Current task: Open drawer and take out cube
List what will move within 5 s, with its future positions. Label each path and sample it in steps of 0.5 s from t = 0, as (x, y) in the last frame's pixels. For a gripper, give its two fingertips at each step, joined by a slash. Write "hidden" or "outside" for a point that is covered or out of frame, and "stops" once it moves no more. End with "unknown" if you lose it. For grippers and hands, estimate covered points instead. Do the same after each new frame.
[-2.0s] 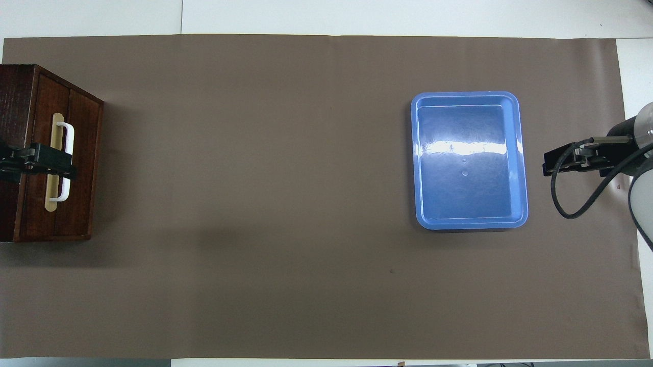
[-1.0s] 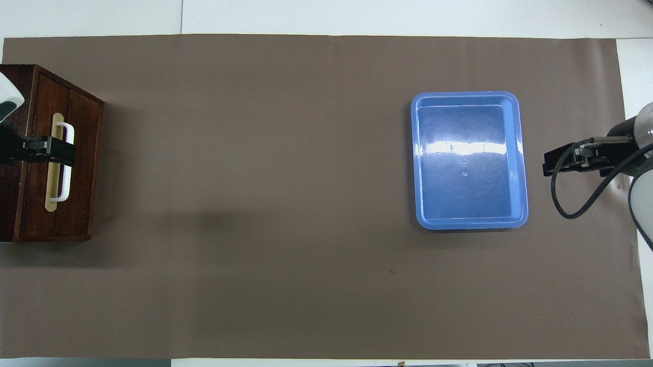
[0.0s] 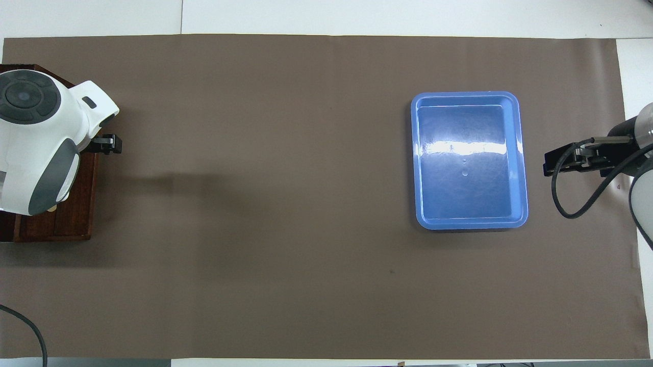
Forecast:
wooden drawer with white handle: (12, 159) (12, 159) (12, 159) (31, 158) (55, 158) (75, 157) stops
robot's left gripper: (103, 149)/(53, 146) (104, 156)/(56, 153) (112, 153)/(65, 151) (134, 150)/(88, 148) (159, 150)/(115, 149) (177, 152)/(133, 152) (175, 141)/(129, 146) (128, 110)/(85, 134) (54, 105)/(35, 148) (60, 126)/(54, 169) (70, 138)/(67, 179)

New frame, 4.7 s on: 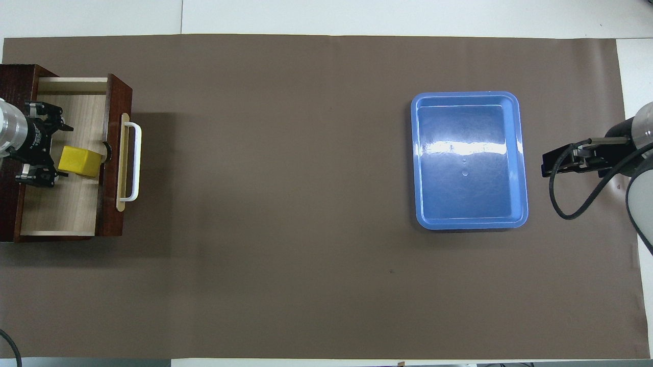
yellow cube: (81, 161) (81, 161) (81, 161) (81, 161) (79, 157) (76, 146) (103, 134) (175, 135) (236, 143) (262, 146) (267, 146)
robot's left gripper: (64, 130)/(59, 172) (67, 141)/(65, 182) (61, 140)/(62, 180) (65, 140)/(66, 177) (66, 146)/(67, 170) (49, 132)/(50, 158) (87, 118)/(88, 145) (163, 126)/(170, 153) (214, 132)/(222, 158) (249, 138)/(258, 163) (247, 137)/(256, 161)
robot's right gripper: (599, 171)/(546, 170) (601, 171)/(548, 170) (602, 171)/(549, 170) (599, 178)/(546, 163) (590, 187)/(544, 156) (505, 179)/(479, 138) (426, 173)/(415, 128) (381, 179)/(375, 133) (365, 157)/(355, 113) (339, 147)/(327, 105) (329, 157)/(318, 115)

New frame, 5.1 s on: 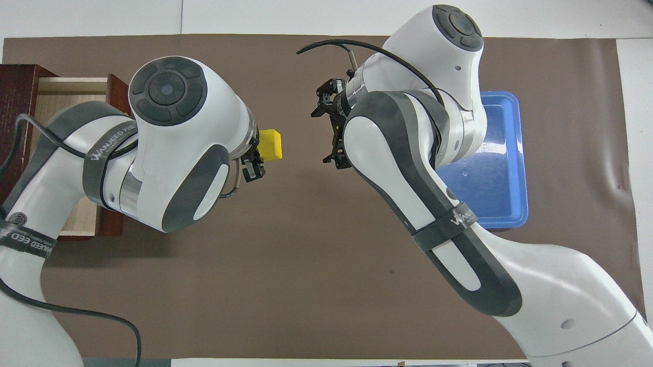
yellow cube: (266, 146) (265, 146) (265, 147) (265, 147) (265, 147) (265, 147) (267, 146) (281, 136) (351, 115) (435, 118) (475, 147)
robot's left gripper: (247, 137)/(256, 161) (246, 137)/(255, 162) (246, 139)/(255, 163) (246, 139)/(255, 163) (246, 139)/(255, 163) (247, 141)/(255, 165) (246, 140)/(255, 166) (204, 125)/(218, 166) (144, 127)/(152, 166) (124, 130)/(127, 170) (108, 130)/(108, 170)
robot's right gripper: (326, 158)/(315, 116) (309, 163)/(300, 121) (287, 168)/(280, 124) (280, 167)/(275, 122) (270, 170)/(266, 127) (269, 161)/(266, 135) (269, 160)/(267, 135) (278, 153)/(276, 128) (359, 119)/(356, 94) (445, 125)/(442, 102) (477, 157)/(475, 136)

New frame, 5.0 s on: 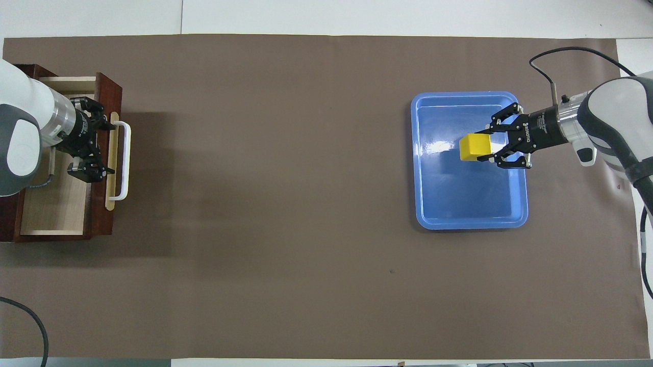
wooden drawer with white handle: (65, 157) (34, 157) (18, 158) (12, 159) stops
yellow cube: (475, 147) (474, 158) (472, 167) stops
robot's left gripper: (108, 130)/(108, 170) (71, 129)/(69, 170) (47, 132)/(44, 174) (67, 126)/(60, 168) (79, 120)/(55, 163) (75, 154)/(26, 180) (83, 170)/(28, 182) (86, 179)/(31, 185) (81, 177)/(26, 183) (82, 169)/(27, 175) (73, 167)/(18, 174)
robot's right gripper: (477, 157)/(475, 136) (476, 169)/(473, 149) (474, 179)/(472, 158) (474, 181)/(471, 160) (483, 179)/(478, 145) (511, 176)/(500, 134) (563, 177)/(535, 138) (610, 182)/(561, 163) (612, 184)/(561, 176) (623, 179)/(569, 177) (617, 177)/(562, 177)

